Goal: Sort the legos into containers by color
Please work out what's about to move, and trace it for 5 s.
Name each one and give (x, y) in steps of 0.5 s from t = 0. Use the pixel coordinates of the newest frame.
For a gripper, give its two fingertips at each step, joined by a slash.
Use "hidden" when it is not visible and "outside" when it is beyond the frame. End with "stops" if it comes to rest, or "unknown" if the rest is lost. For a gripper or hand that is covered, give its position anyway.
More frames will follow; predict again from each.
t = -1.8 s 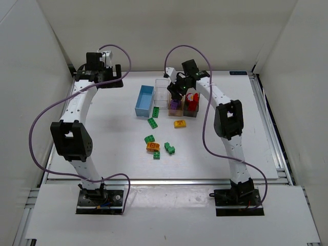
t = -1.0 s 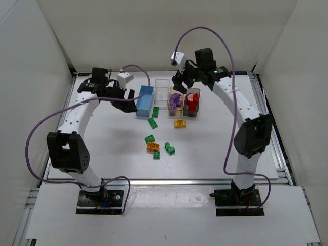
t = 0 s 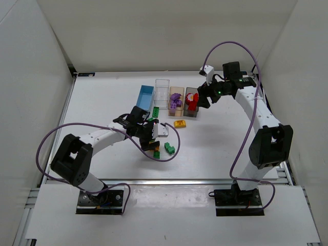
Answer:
orange lego brick: (153, 147) (153, 147) (153, 147) (155, 143) (154, 105) (144, 87) (141, 89) (141, 100) (141, 103) stops
robot's left gripper: (155, 134)/(155, 149) (155, 137)/(155, 150) (154, 143)/(153, 152) (154, 143)/(154, 149) (156, 94)/(159, 99) (137, 87)/(142, 89) (139, 88)/(143, 89) (140, 89)/(149, 90) (125, 60)/(137, 63) (112, 74)/(124, 75) (111, 74)/(124, 76)
robot's right gripper: (197, 105)/(205, 96) (198, 105)/(206, 96) (199, 106)/(206, 97) (198, 106)/(205, 98) (197, 106)/(204, 97) (196, 105)/(204, 97) (196, 105)/(204, 97) (196, 108)/(202, 99) (184, 120)/(186, 110) (179, 124)/(180, 114) (179, 129)/(179, 120)

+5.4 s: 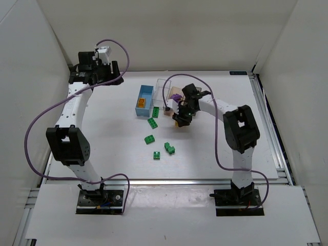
yellow lego brick: (180, 123) (161, 101) (147, 94) (145, 99) (144, 103) hidden hidden (143, 104) hidden hidden (143, 104)
robot's left gripper: (111, 80)/(123, 80) (99, 96)/(110, 90) (94, 98)/(106, 91) (93, 97)/(105, 91) (96, 99)/(108, 93) (126, 107)/(135, 109) (146, 136)/(152, 145) (146, 135)/(152, 145) (149, 139)/(152, 143) (159, 110)/(163, 115) (158, 94)/(163, 97)
robot's right gripper: (179, 126)/(179, 121) (152, 90)/(153, 84) (146, 100)/(148, 96) (144, 102)/(147, 98) (141, 103)/(147, 95) (157, 92)/(166, 83) (190, 103)/(200, 96) (191, 101)/(201, 93) stops

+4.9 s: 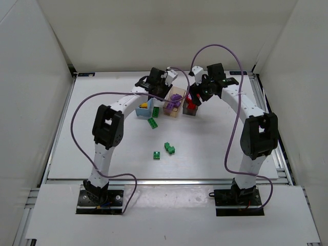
small green lego brick: (171, 150) (171, 150) (171, 150) (171, 150) (171, 150) (171, 150) (173, 143) (176, 134) (169, 100) (160, 83) (160, 87)
robot's left gripper: (160, 93)/(164, 97) (153, 82)/(163, 87) (149, 74)/(161, 78) (98, 69)/(115, 70) (103, 90)/(119, 90) (103, 90)/(119, 90) (103, 94)/(119, 95) (104, 94)/(120, 94) (103, 97)/(119, 96) (98, 101)/(113, 100) (98, 100)/(113, 100)
robot's right gripper: (193, 102)/(202, 94) (193, 102)/(203, 94) (192, 110)/(198, 101) (179, 149)/(179, 137) (176, 156)/(174, 145) (174, 157)/(173, 147) (172, 153)/(172, 148) (177, 148)/(176, 144) (168, 98)/(169, 95) (159, 85)/(162, 84) (159, 86)/(164, 83)

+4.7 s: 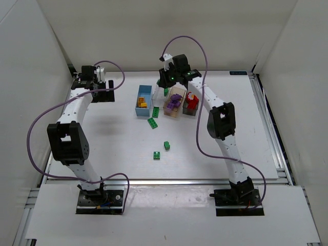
small green lego brick: (160, 83) (160, 90) (160, 98) (160, 101) stops
small green lego brick: (167, 146) (167, 146) (167, 146) (167, 146) (167, 146) (167, 146) (165, 129) hidden hidden hidden (160, 91)
robot's left gripper: (97, 101)/(113, 100) (100, 100)/(116, 99) (103, 100)/(118, 99) (107, 101)/(121, 101) (106, 104)/(121, 103) (106, 104)/(120, 104) (105, 104)/(120, 104) (107, 105)/(121, 105) (104, 105)/(119, 105) (115, 107)/(127, 109) (153, 143)/(156, 155)
robot's right gripper: (160, 85)/(163, 84) (156, 89)/(164, 84) (172, 116)/(171, 106) (173, 150)/(169, 141) (170, 148)/(166, 137) (168, 153)/(164, 143) (167, 147)/(166, 142) (155, 83)/(157, 78) (156, 96)/(159, 92) (156, 99)/(163, 90) (191, 73)/(204, 65)

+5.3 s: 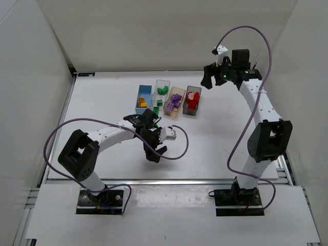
square green lego brick: hidden (156, 155) hidden hidden hidden hidden hidden hidden (160, 88) stops
robot's left gripper: (156, 148)/(159, 161) (161, 148)/(161, 162) (159, 149)/(159, 162) (157, 151)/(157, 158) (163, 139)/(163, 145) (156, 85)/(160, 89) (156, 89)/(163, 93) (153, 90)/(162, 95) (148, 106)/(151, 111) (148, 122)/(157, 128) (148, 122)/(159, 124)
robot's right gripper: (201, 83)/(214, 77) (206, 86)/(220, 79) (208, 88)/(221, 82) (207, 89)/(220, 83) (207, 92)/(220, 85) (207, 93)/(220, 87) (207, 92)/(219, 86) (203, 94)/(215, 86) (200, 96)/(211, 87) stops

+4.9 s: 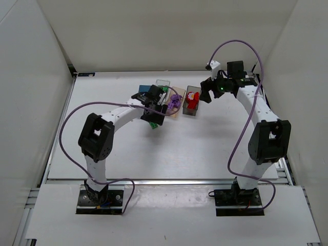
long flat green lego brick: (152, 123) (152, 123) (152, 123) (152, 124) (161, 85) (161, 90) (161, 96) (162, 98) hidden hidden (162, 98)
robot's left gripper: (149, 121)/(161, 124) (145, 122)/(157, 121) (147, 124)/(156, 124) (150, 125)/(155, 125) (158, 87)/(163, 88) (155, 92)/(160, 93) (155, 93)/(164, 95) (141, 79)/(147, 80) (143, 104)/(144, 104) (149, 110)/(149, 110) (153, 116)/(153, 116)
robot's right gripper: (200, 98)/(211, 90) (201, 100)/(212, 91) (201, 100)/(212, 91) (201, 100)/(212, 91) (198, 100)/(209, 92) (197, 99)/(208, 90) (197, 99)/(207, 91) (172, 112)/(176, 103) (160, 118)/(162, 116) (162, 113)/(164, 112) (164, 113)/(172, 107)

